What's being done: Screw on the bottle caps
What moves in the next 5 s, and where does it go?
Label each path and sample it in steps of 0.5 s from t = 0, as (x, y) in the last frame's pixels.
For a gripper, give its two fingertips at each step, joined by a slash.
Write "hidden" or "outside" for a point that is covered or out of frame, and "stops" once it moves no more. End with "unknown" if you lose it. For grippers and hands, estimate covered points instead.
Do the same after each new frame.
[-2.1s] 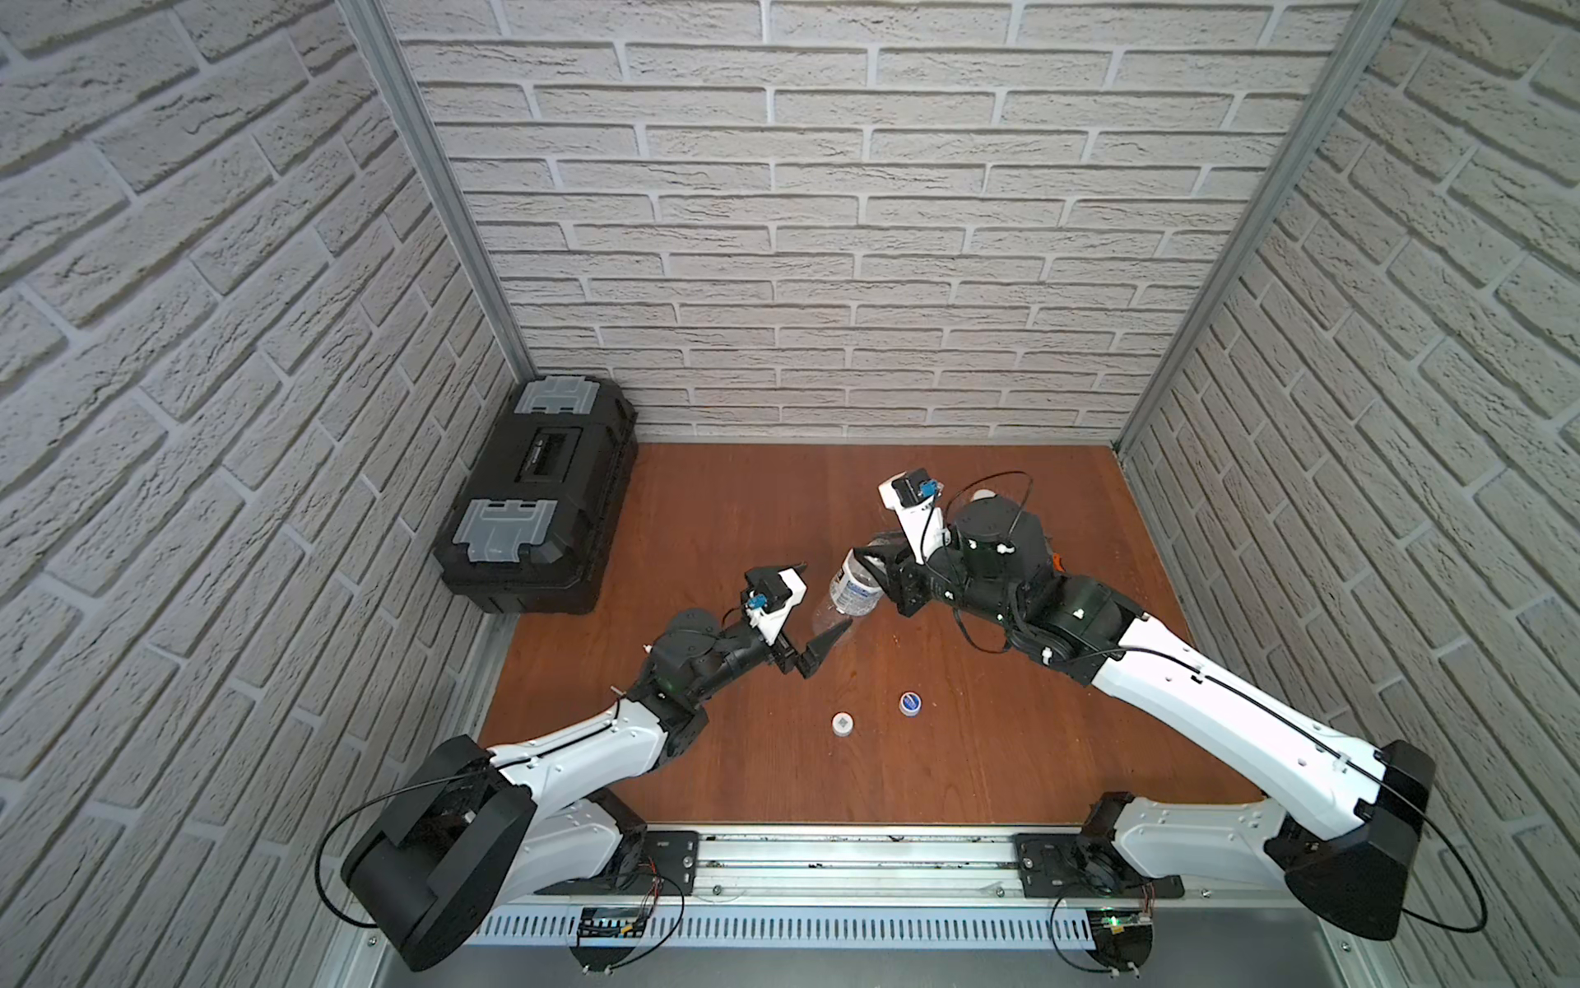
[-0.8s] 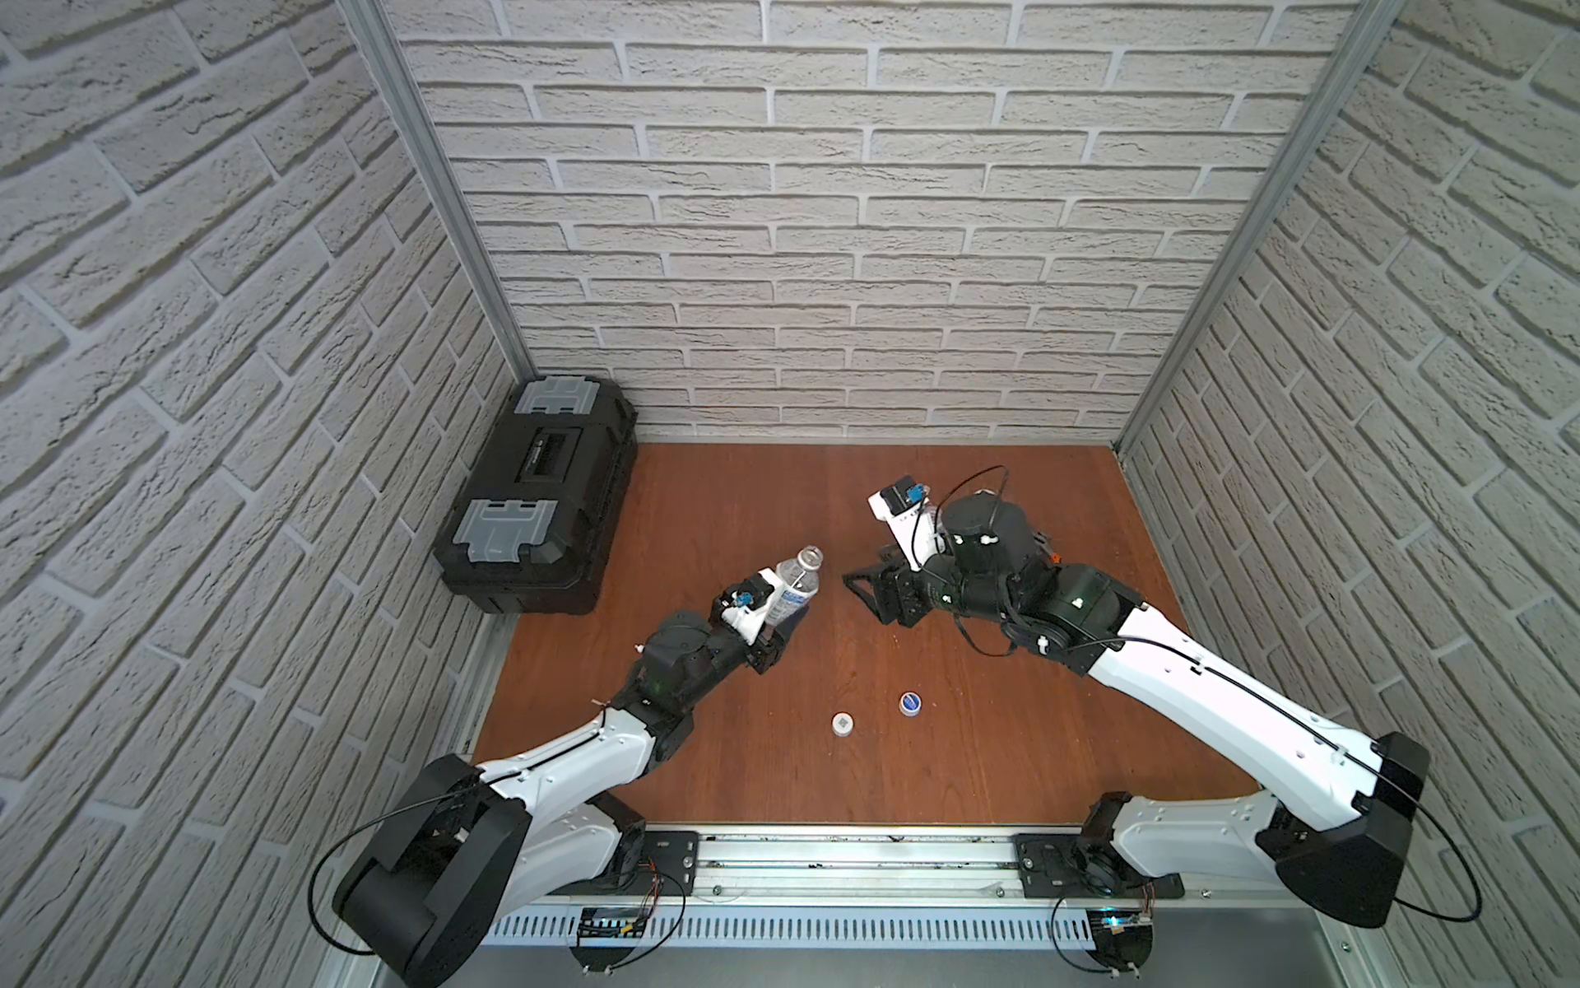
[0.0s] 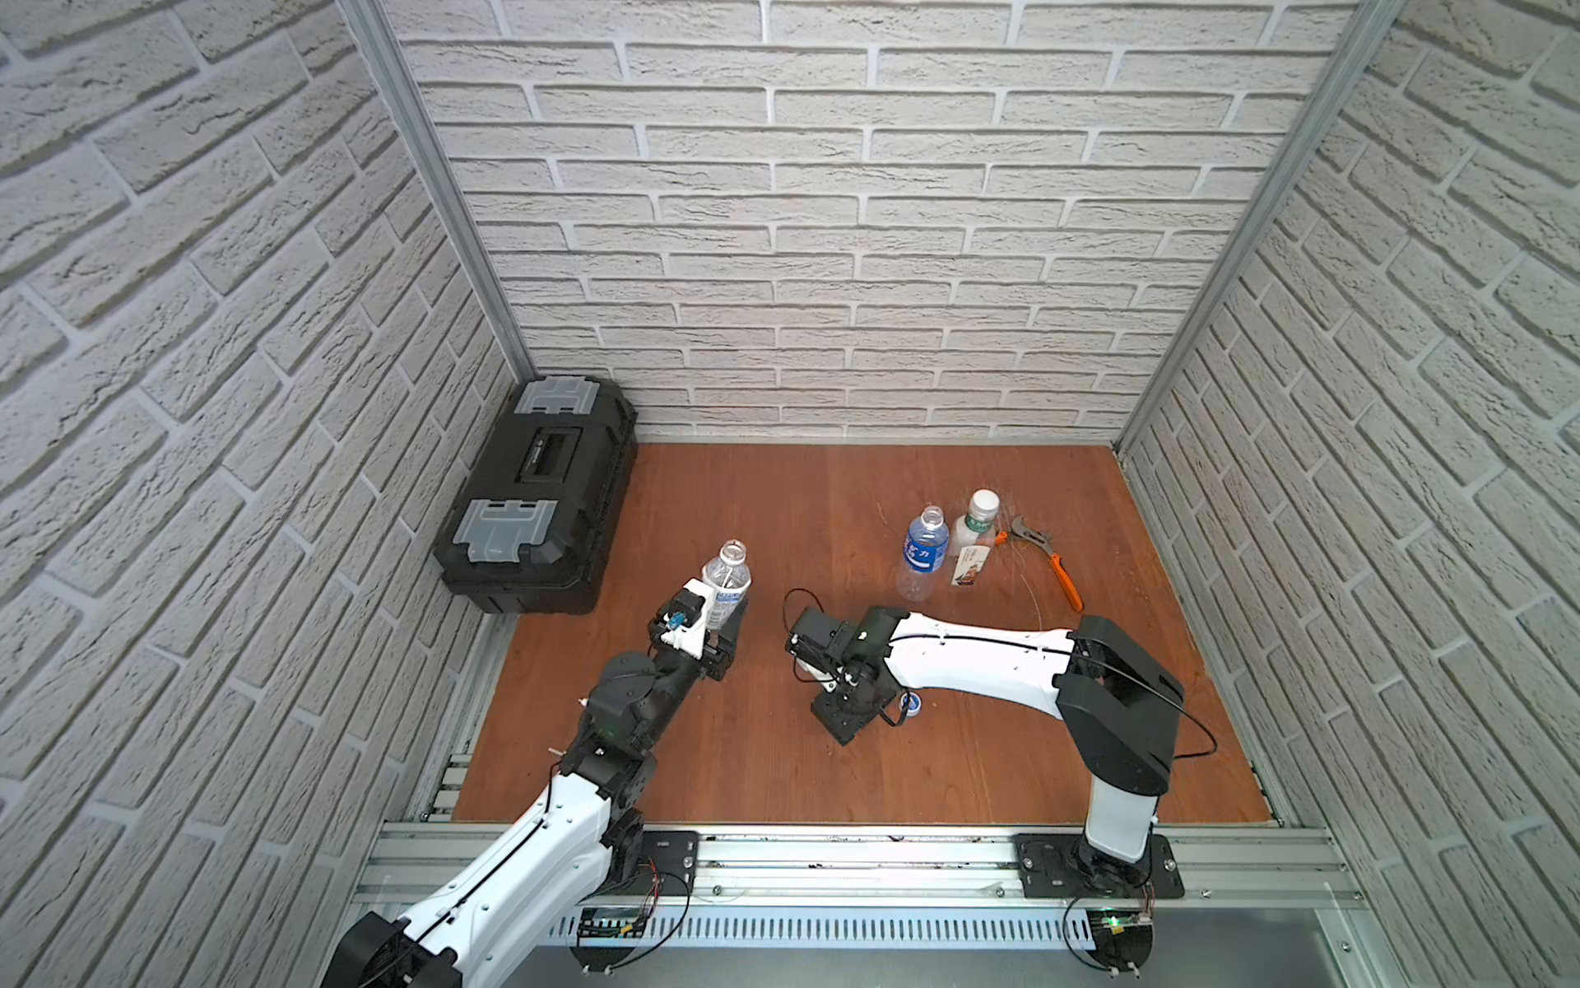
clear plastic bottle: (723, 590) (723, 590) (723, 590) (747, 602) (817, 637) stops
robot's left gripper: (706, 583)/(742, 599) (706, 584)/(741, 601) (707, 585)/(742, 601) (708, 585)/(743, 602) (766, 591)/(792, 620) (818, 604)/(832, 642) (828, 614)/(839, 653) (828, 619)/(839, 657) (828, 627)/(839, 665) stops
robot's right gripper: (833, 731)/(860, 706) (833, 732)/(853, 716) (830, 730)/(848, 715) (839, 730)/(853, 717) (885, 627)/(899, 616) (865, 596)/(876, 584) (860, 603)/(868, 592) (865, 607)/(874, 594) (863, 616)/(871, 604) stops

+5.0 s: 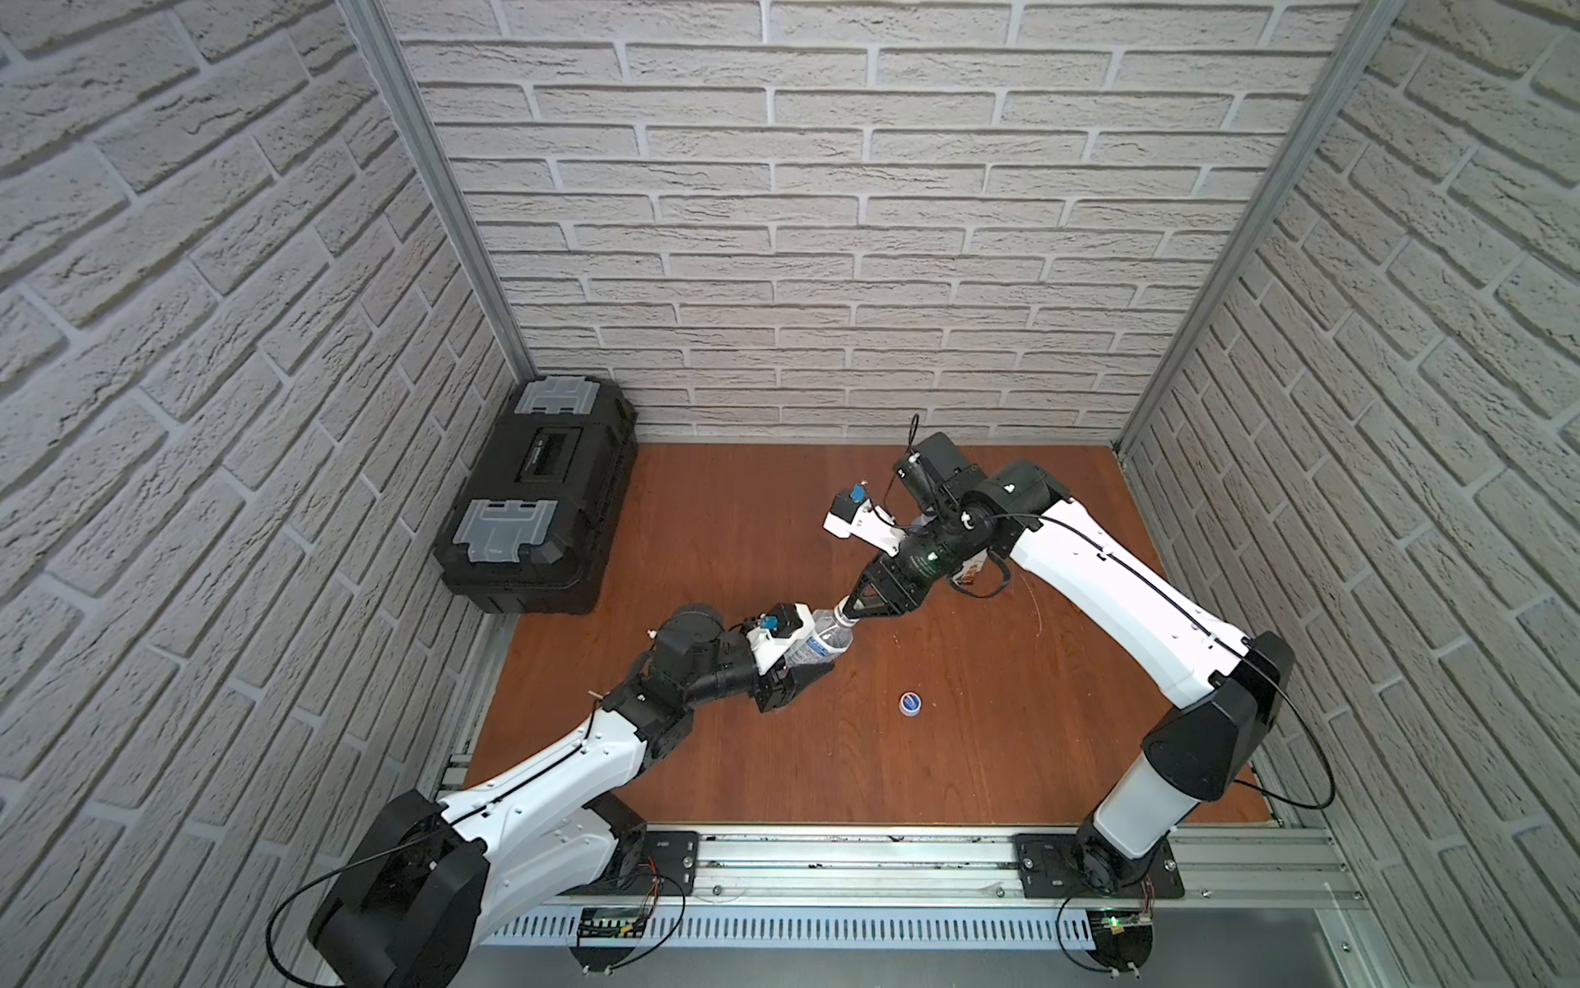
robot's left gripper: (826, 635)/(838, 671) (818, 636)/(833, 671) (818, 624)/(835, 659) (820, 606)/(840, 642) (826, 605)/(844, 641) (833, 602)/(844, 639) (833, 613)/(843, 649) (833, 614)/(842, 651) (831, 613)/(841, 649) (808, 605)/(828, 639) (818, 601)/(836, 634)
robot's right gripper: (859, 620)/(867, 607) (850, 619)/(858, 608) (844, 613)/(854, 603) (827, 611)/(857, 598) (841, 577)/(876, 547) (885, 614)/(890, 556) (876, 622)/(866, 574) (866, 611)/(858, 575) (859, 603)/(856, 583) (842, 594)/(850, 584) (836, 584)/(855, 591)

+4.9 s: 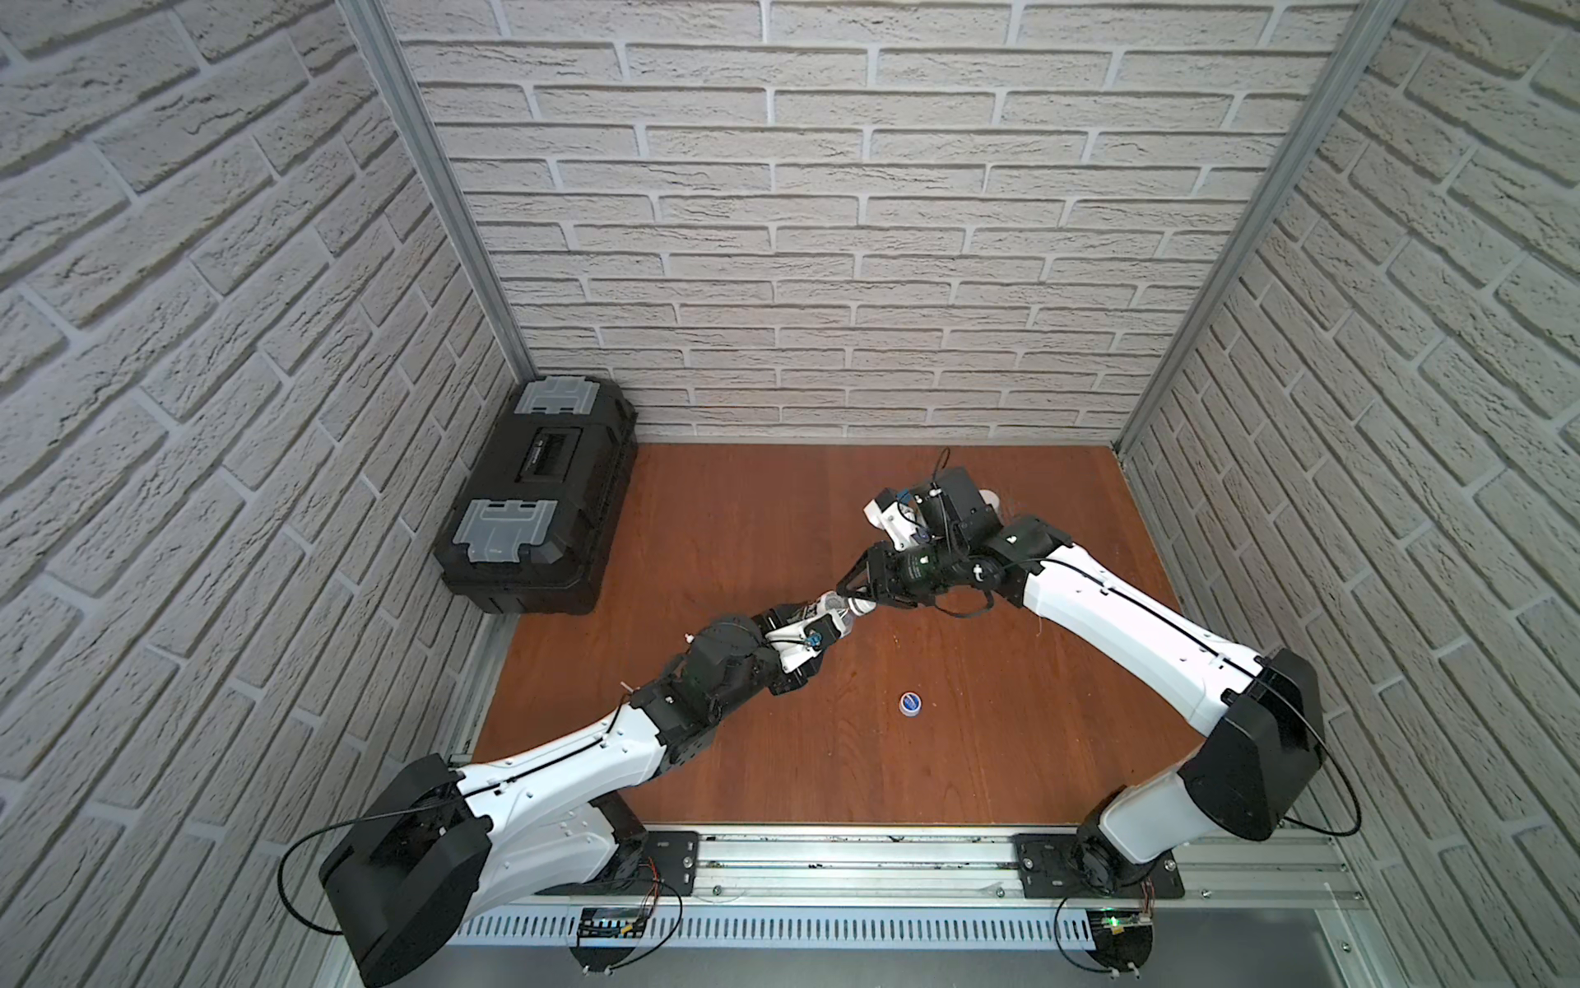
robot's right gripper: (837, 591)/(852, 595) (843, 542)/(884, 555) (871, 583)/(889, 535) (873, 623)/(863, 575) (869, 621)/(860, 587) (862, 607)/(858, 586) (850, 600)/(861, 589) (837, 560)/(870, 572) (871, 573)/(892, 528) (872, 621)/(862, 575) (869, 620)/(858, 586)

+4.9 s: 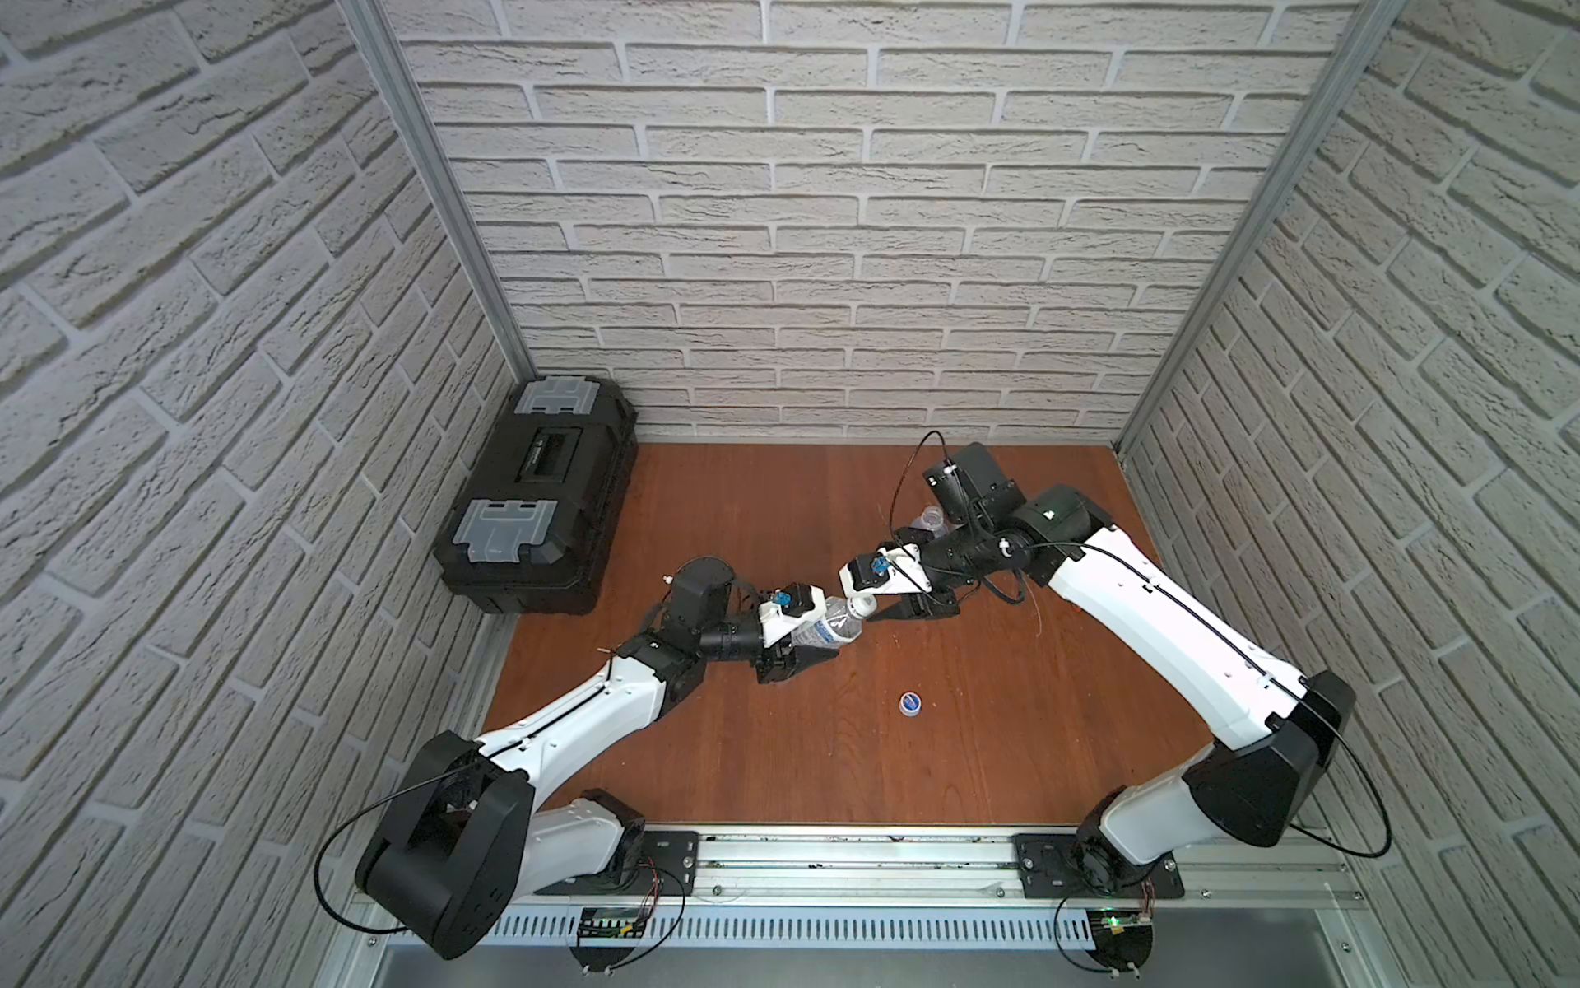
robot's right gripper: (870, 619)/(859, 584) (863, 610)/(858, 595) (862, 616)/(854, 585) (872, 622)/(862, 591) (861, 615)/(857, 598) (842, 606)/(853, 605) (849, 558)/(875, 572) (885, 601)/(895, 554) (875, 638)/(860, 593) (872, 632)/(860, 603) (862, 623)/(855, 603)

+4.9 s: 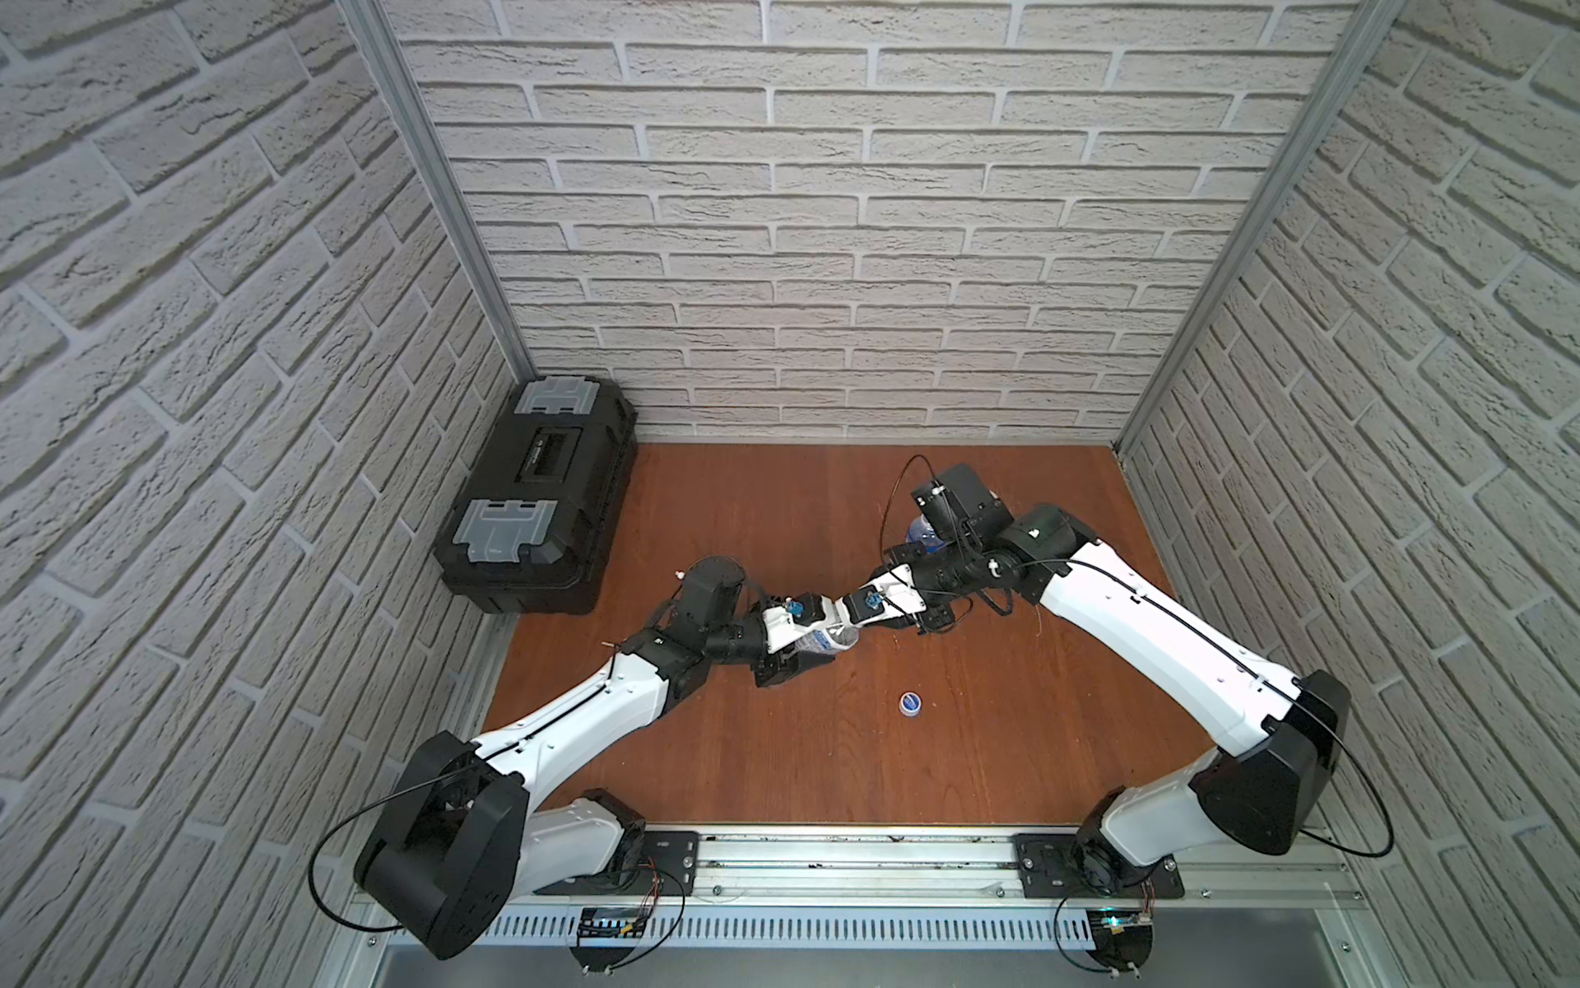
white bottle cap: hidden hidden (852, 615) (853, 607) (855, 603) (859, 613) hidden (854, 613) (854, 614) (854, 600) (849, 578)
robot's left gripper: (825, 624)/(833, 659) (811, 622)/(823, 656) (803, 615)/(817, 647) (807, 603)/(821, 634) (816, 604)/(827, 637) (829, 619)/(835, 653) (829, 621)/(836, 656) (816, 623)/(827, 657) (801, 625)/(811, 657) (810, 607)/(822, 636) (807, 591)/(828, 618)
robot's right gripper: (866, 624)/(857, 603) (852, 622)/(858, 606) (846, 608)/(860, 614) (852, 561)/(881, 578) (872, 601)/(878, 564) (876, 638)/(862, 600) (872, 625)/(863, 603) (858, 623)/(858, 603) (850, 621)/(863, 627) (847, 568)/(874, 588) (827, 565)/(857, 565)

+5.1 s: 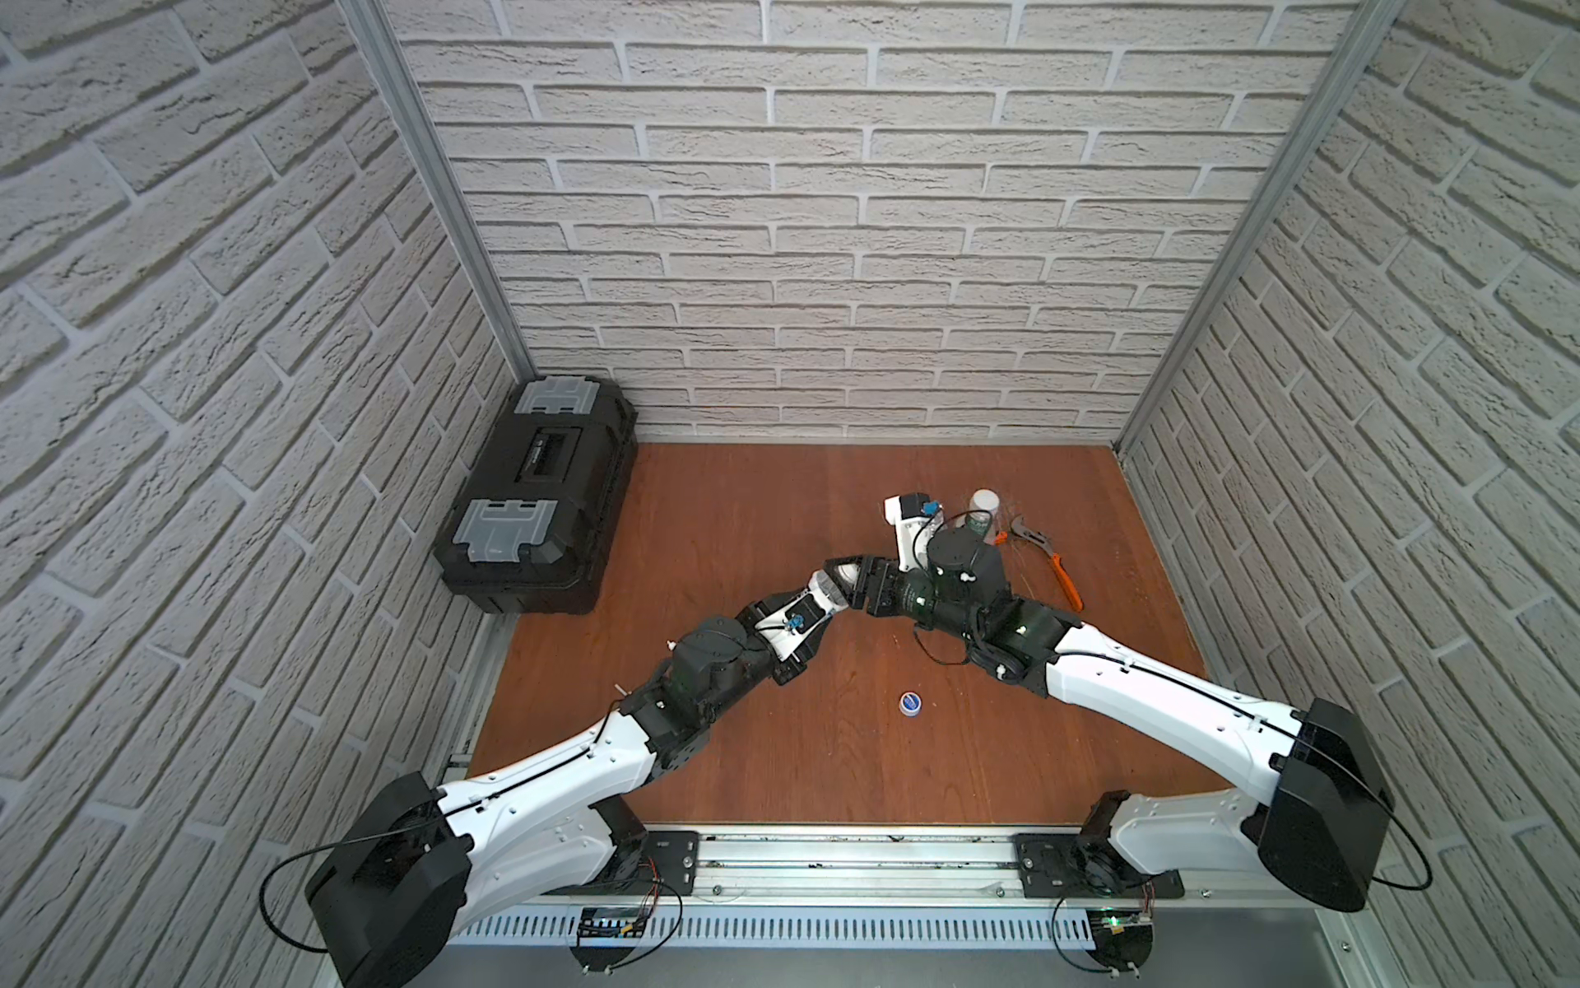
clear plastic bottle: (807, 608) (817, 603) (810, 556) (818, 556) (827, 556) stops
white bottle cap: (847, 576) (844, 568) hidden hidden hidden (829, 511) stops
blue-label plastic bottle: hidden hidden (923, 551) (923, 551) (923, 551) (923, 551) (923, 551) (920, 555) (917, 565) (896, 588) (879, 605)
robot's left gripper: (807, 590)/(828, 616) (790, 573)/(836, 623) (717, 560)/(776, 584) (698, 571)/(759, 581) (702, 573)/(762, 583) (716, 575)/(774, 589) (784, 569)/(835, 602) (793, 572)/(844, 608) (803, 569)/(852, 607) (845, 571)/(885, 623) (862, 571)/(895, 617)
robot's right gripper: (827, 565)/(856, 566) (823, 556)/(837, 552) (798, 526)/(812, 515) (803, 520)/(819, 508) (807, 524)/(838, 506) (823, 512)/(878, 481) (915, 504)/(968, 485) (913, 522)/(949, 511) (921, 527)/(940, 520) (901, 556)/(916, 543) (883, 573)/(897, 559)

